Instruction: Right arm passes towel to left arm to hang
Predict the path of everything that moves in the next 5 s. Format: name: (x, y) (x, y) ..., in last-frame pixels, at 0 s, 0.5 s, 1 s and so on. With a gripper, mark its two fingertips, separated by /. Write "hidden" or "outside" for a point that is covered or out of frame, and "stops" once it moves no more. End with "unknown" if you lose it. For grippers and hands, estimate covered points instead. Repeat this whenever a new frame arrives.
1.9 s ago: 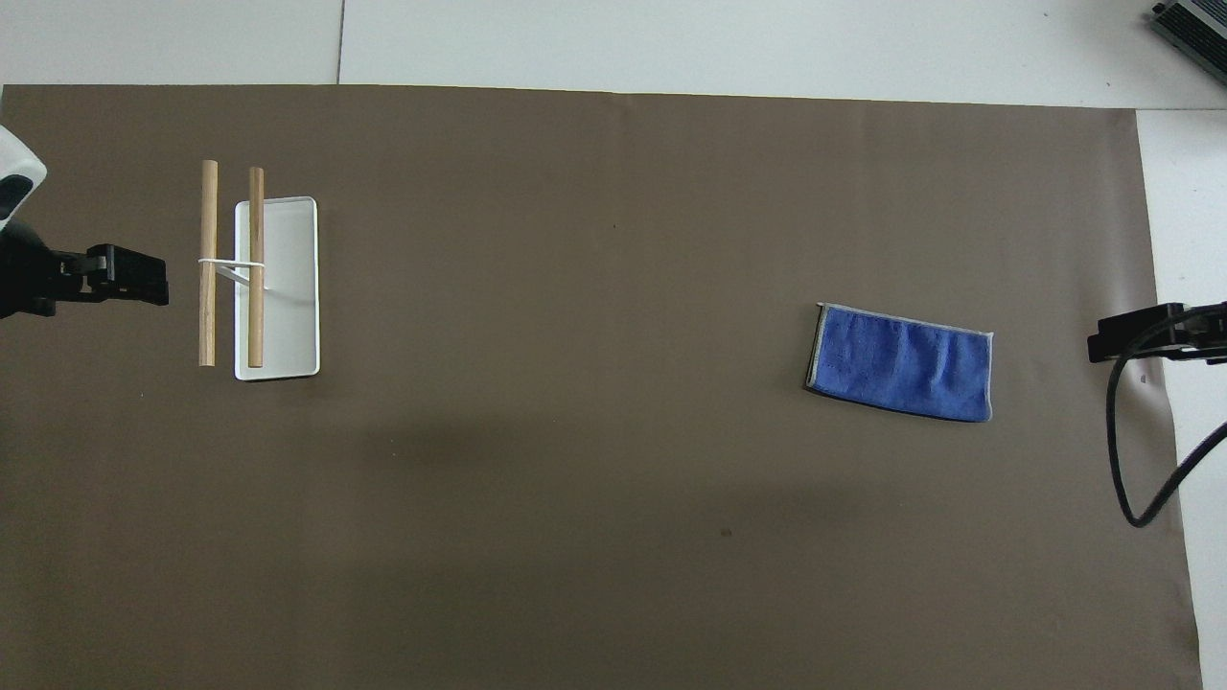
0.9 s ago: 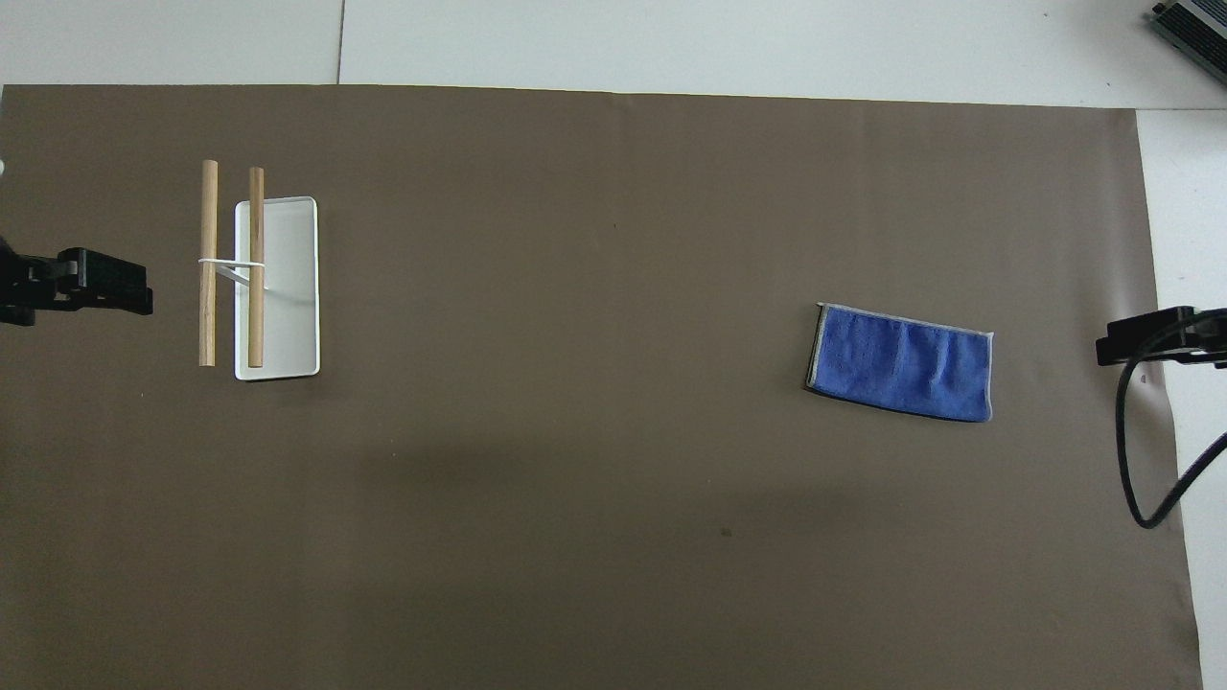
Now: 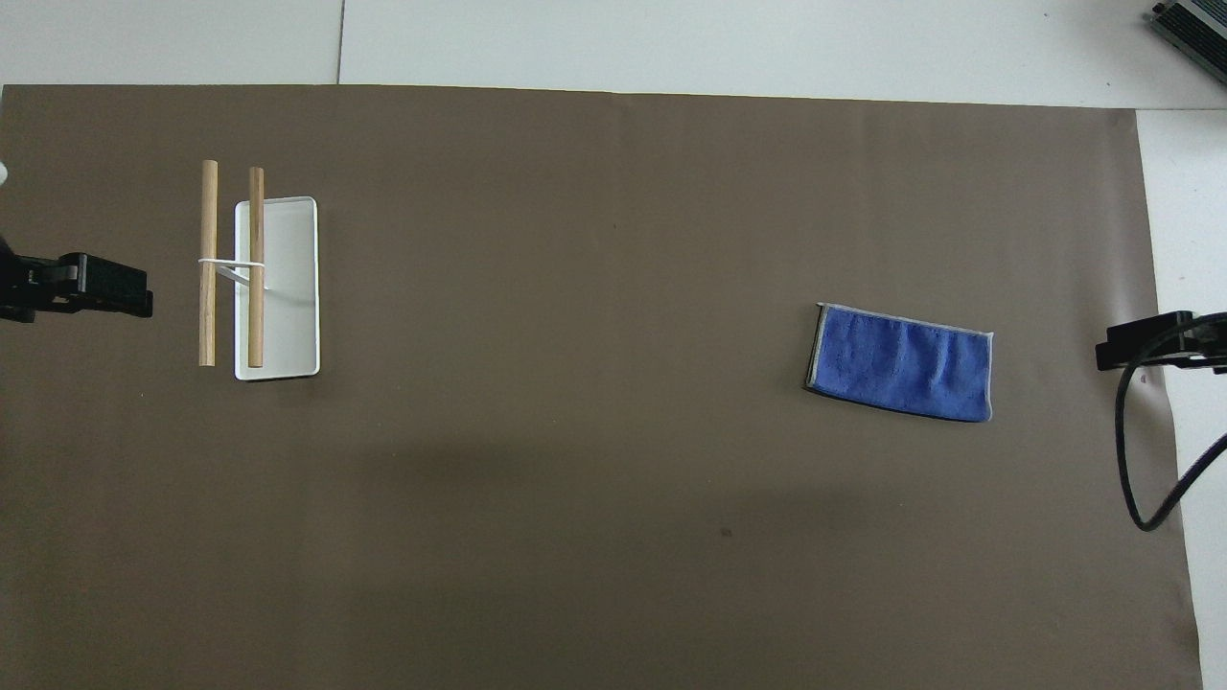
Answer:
blue towel: (901, 362) (901, 362) (901, 362) (901, 362) (901, 362) (899, 362) (886, 355) (873, 304) (784, 279) (633, 278) (523, 288)
robot's left gripper: (136, 303)/(23, 308) (135, 304)/(22, 307) (135, 304)/(22, 307) (136, 304)/(23, 307) (136, 304)/(23, 307) (137, 304)/(24, 307) (137, 304)/(24, 307) (138, 305)/(26, 310) (152, 277)/(52, 319) (219, 220)/(177, 304) (317, 223)/(308, 315)
robot's right gripper: (1214, 361)/(1105, 358) (1144, 356)/(1047, 355) (1032, 360)/(954, 364) (970, 361)/(904, 365) (959, 362)/(895, 365) (947, 364)/(905, 368) (919, 354)/(917, 354) (889, 296)/(886, 296) (753, 262)/(751, 260) (650, 259)/(649, 256) (534, 275)/(534, 271)

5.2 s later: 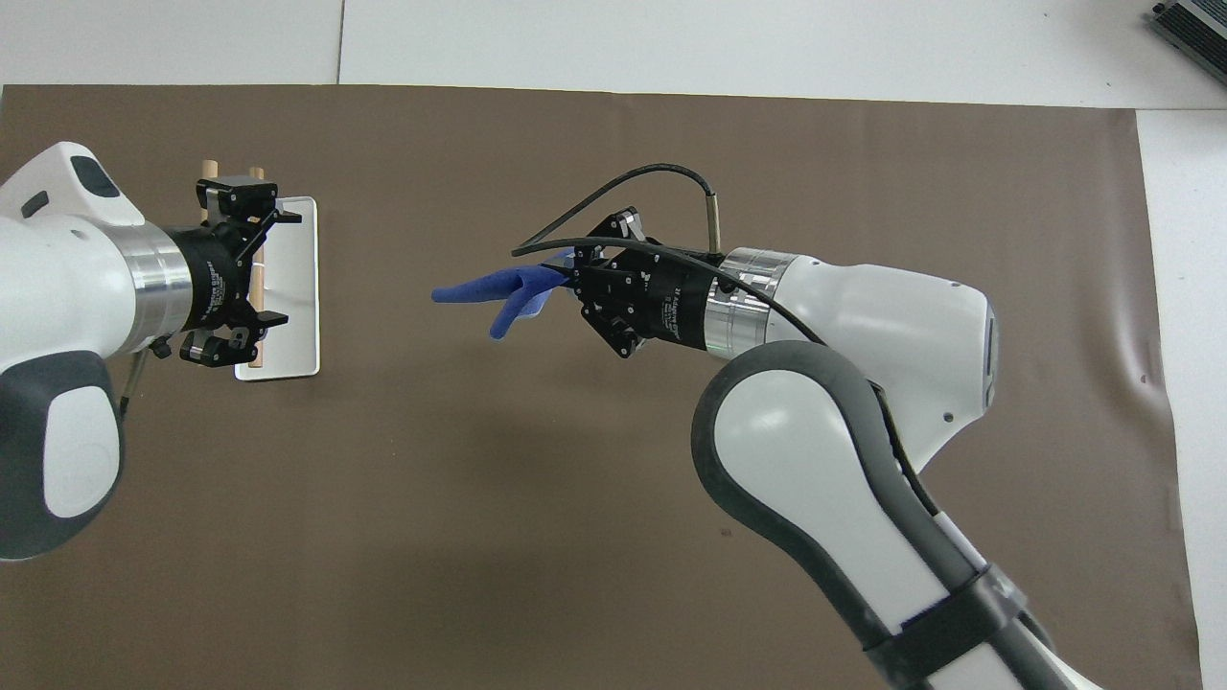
blue towel: (504, 291) (473, 288) (474, 285) (468, 285) (415, 274) (323, 247) (246, 236) (204, 228) (214, 235) (219, 238) (244, 246)
robot's left gripper: (360, 222)/(359, 315) (418, 211)/(423, 296) (427, 225)/(429, 265) (416, 240)/(416, 242) (357, 221)/(357, 223) (272, 197)/(272, 199) (157, 192)/(156, 194) (90, 183)/(89, 185) (103, 191)/(102, 192) (104, 184)/(99, 200) (92, 157)/(70, 223)
robot's right gripper: (529, 274)/(529, 270) (512, 275)/(512, 271) (513, 275)/(514, 271) (515, 275)/(515, 272) (568, 290)/(554, 239) (749, 265)/(692, 229) (886, 265)/(809, 254) (977, 291)/(886, 275) (1113, 300)/(1011, 283) (1191, 326)/(1087, 308) outside/(1124, 320)

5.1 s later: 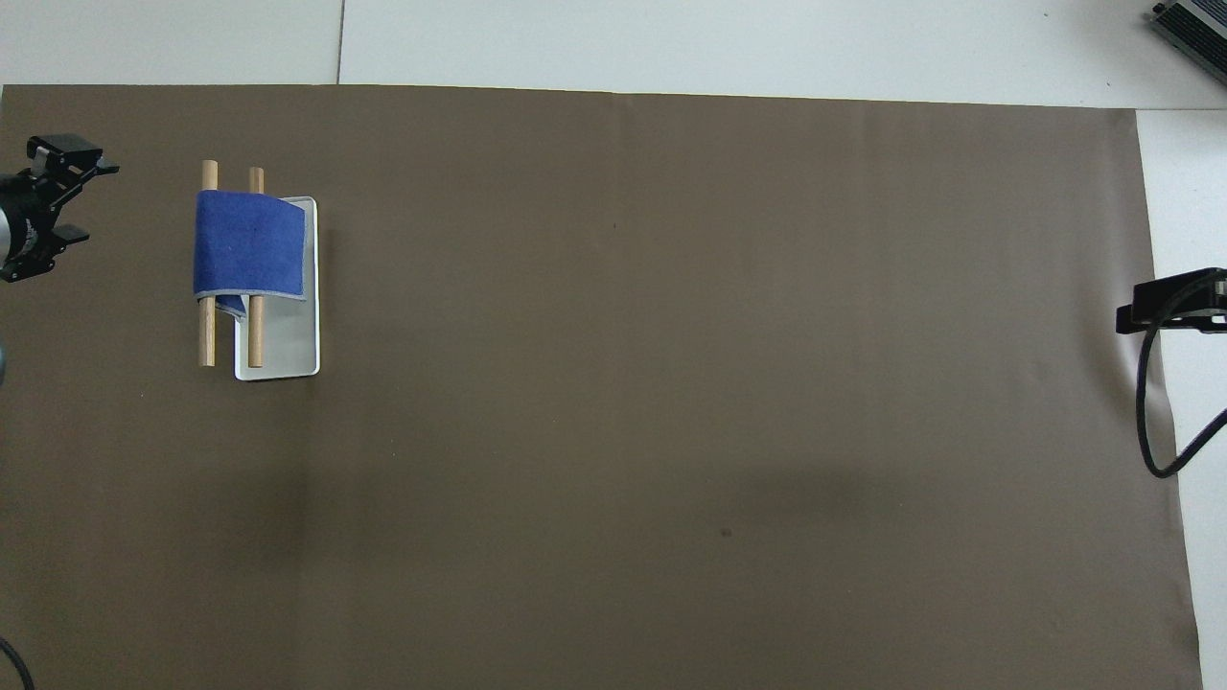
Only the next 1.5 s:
robot's left gripper: (97, 163)/(70, 226) (110, 239)/(35, 280) (88, 280)/outside unknown

